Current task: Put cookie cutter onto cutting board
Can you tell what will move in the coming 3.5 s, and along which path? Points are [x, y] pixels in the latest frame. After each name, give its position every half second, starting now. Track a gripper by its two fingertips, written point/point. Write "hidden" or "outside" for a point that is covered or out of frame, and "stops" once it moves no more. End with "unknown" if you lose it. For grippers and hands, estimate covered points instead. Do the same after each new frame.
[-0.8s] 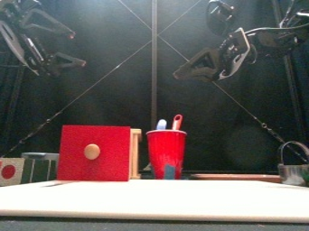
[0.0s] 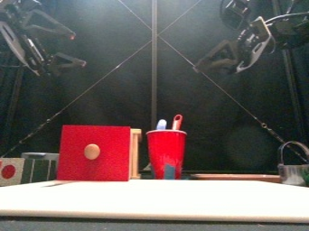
metal cookie cutter with handle: [295, 165] [295, 165] [295, 165] [292, 165] [262, 132] [212, 138] [197, 150] [186, 160]
left gripper: [73, 36]/[84, 63] [74, 37]/[85, 64] [74, 38]/[85, 65] [75, 39]/[85, 66] [76, 42]/[85, 68] [76, 45]/[84, 71] [76, 47]/[84, 73] [76, 49]/[84, 75]
right gripper: [195, 68]/[197, 71] [268, 119]/[275, 118] [277, 140]/[296, 138] [285, 152]/[294, 151] [257, 120]/[262, 119] [208, 123]/[210, 122] [193, 134]/[195, 131] [182, 143]/[184, 138]

